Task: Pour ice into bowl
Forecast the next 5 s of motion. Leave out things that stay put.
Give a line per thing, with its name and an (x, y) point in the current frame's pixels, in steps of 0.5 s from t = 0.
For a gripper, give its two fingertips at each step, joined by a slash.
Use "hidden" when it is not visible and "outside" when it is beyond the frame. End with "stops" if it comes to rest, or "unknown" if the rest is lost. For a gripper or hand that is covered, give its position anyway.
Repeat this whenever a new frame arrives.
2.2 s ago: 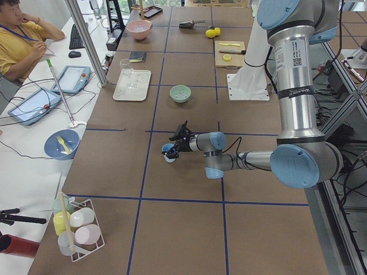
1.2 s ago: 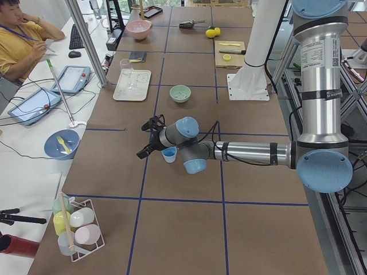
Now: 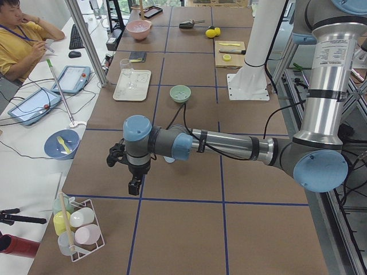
green bowl: (180, 93) (180, 93) (180, 93) (180, 93) (180, 93) (180, 93) (180, 93) (178, 92) (172, 79) (165, 61) (172, 50)
robot's left gripper: (136, 193)/(144, 174) (149, 200)/(157, 180) (150, 200)/(158, 180) stops
robot's right gripper: (181, 0)/outside (181, 3)/(177, 0) (175, 22)/(172, 18) (172, 50)/(171, 44) (172, 78)/(172, 70) (177, 89)/(177, 80) (178, 90)/(178, 84) (178, 88)/(178, 87) (172, 78)/(172, 78) (162, 55)/(162, 55) (167, 42)/(167, 42)

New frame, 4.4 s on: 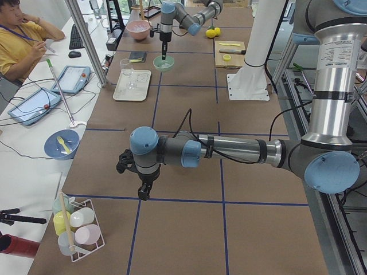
green bowl: (163, 63) (170, 53) (177, 42) (181, 37) (182, 38) (184, 38) stops
robot's right gripper: (164, 60)/(164, 59) (165, 44)/(165, 44) (174, 36)/(174, 36) (183, 33)/(183, 32) (184, 32)/(184, 32) (184, 34)/(184, 34) (184, 36)/(184, 35) (184, 36)/(184, 34) (181, 30)/(180, 26) (179, 15)/(178, 11) (183, 2)/outside

